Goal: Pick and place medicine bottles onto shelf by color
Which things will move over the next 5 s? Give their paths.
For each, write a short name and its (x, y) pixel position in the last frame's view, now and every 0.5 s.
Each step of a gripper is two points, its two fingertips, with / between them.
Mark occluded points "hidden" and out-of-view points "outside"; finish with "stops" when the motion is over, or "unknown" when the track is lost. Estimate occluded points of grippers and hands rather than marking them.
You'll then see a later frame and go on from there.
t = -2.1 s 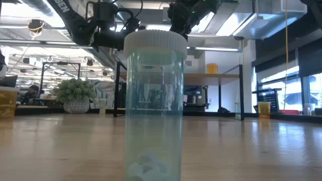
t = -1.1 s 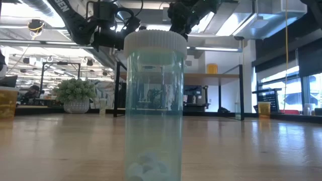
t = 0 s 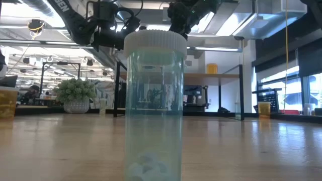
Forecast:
robot's left gripper: (160, 49)/(162, 48) (160, 50)/(162, 48) (160, 49)/(162, 48) (161, 50)/(162, 48) (161, 50)/(162, 48) (161, 50)/(162, 48) (161, 50)/(163, 48) (161, 49)/(162, 47) (160, 50)/(163, 47) (160, 49)/(163, 47) (153, 42)/(156, 41)

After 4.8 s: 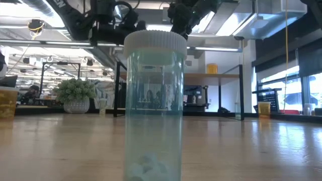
robot's left gripper: (158, 44)/(161, 42) (147, 35)/(150, 33) (140, 33)/(143, 30) (141, 32)/(144, 29) (141, 32)/(144, 29) (141, 32)/(144, 29) (141, 31)/(144, 29) (132, 25)/(134, 22) (119, 22)/(119, 17) (110, 12)/(108, 5) (111, 14)/(110, 7)
robot's right gripper: (165, 42)/(165, 45) (166, 44)/(167, 47) (164, 54)/(165, 56) (162, 63)/(163, 64) (161, 63)/(163, 64) (161, 62)/(163, 64) (159, 59)/(162, 61) (165, 37)/(167, 40) (185, 4)/(186, 9) outside (240, 18)/(247, 20)

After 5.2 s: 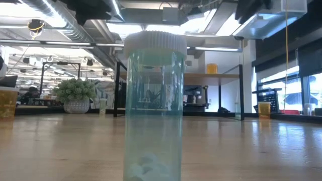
robot's left gripper: (111, 17)/(111, 11) (111, 20)/(112, 14) (108, 24)/(108, 18) (107, 21)/(105, 15) (99, 6)/outside (98, 4)/outside (98, 5)/outside (97, 5)/outside (97, 7)/outside stops
robot's right gripper: (236, 20)/(240, 23) outside outside outside outside outside outside outside/(132, 18) outside/(132, 43) (135, 2)/(130, 55) outside/(135, 51)

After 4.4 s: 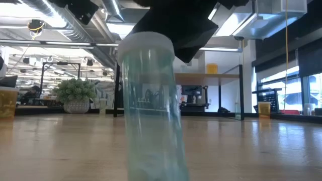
teal pill bottle with white cap: (152, 109) (155, 106) (158, 104) (159, 104) (159, 104) stops
robot's left gripper: (97, 7)/outside (95, 9)/outside (96, 9)/outside (96, 9)/outside (95, 10)/(87, 0) (95, 10)/(87, 0) (92, 6)/outside outside stops
robot's right gripper: (137, 3)/(131, 56) outside/(132, 53) outside/(148, 57) (174, 9)/(154, 65) (166, 29)/(151, 74) (175, 16)/(155, 69) (168, 27)/(153, 72) (169, 27)/(153, 72) (186, 18)/(159, 69) (183, 20)/(158, 70) (181, 73)/(155, 102)

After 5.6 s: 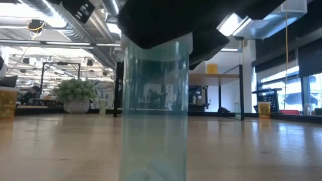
teal pill bottle with white cap: (155, 102) (154, 102) (124, 78) (130, 55) (139, 40) (139, 31) (148, 32) (160, 40) (175, 47) (182, 53) (183, 57)
robot's left gripper: outside outside outside outside outside outside (93, 5)/outside (110, 10)/(106, 3) (121, 17)/(118, 11) (125, 17)/(125, 13) (125, 16)/(125, 12)
robot's right gripper: (135, 44)/(128, 84) (132, 50)/(129, 81) (107, 39)/(115, 72) (105, 20)/(114, 46) (126, 22)/(132, 34) (127, 17)/(132, 25) (139, 24)/(144, 29) (153, 33)/(157, 36) (171, 42)/(175, 43) (176, 49)/(180, 51) (176, 58)/(181, 59)

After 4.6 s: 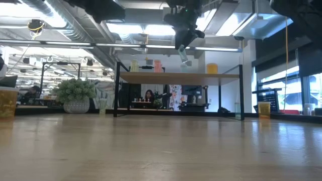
teal pill bottle with white cap: (183, 54) (183, 58) (184, 63) (181, 63) (178, 63) (179, 63) (181, 63) (181, 64) (180, 65) stops
robot's right gripper: (177, 50)/(181, 51) (173, 59)/(177, 60) (172, 60)/(176, 61) (175, 60)/(179, 62) (173, 59)/(176, 61) (171, 58)/(175, 60) (174, 58)/(177, 60) (173, 59)/(176, 61) (175, 61)/(178, 62) (173, 64)/(176, 65) (173, 64)/(176, 65)

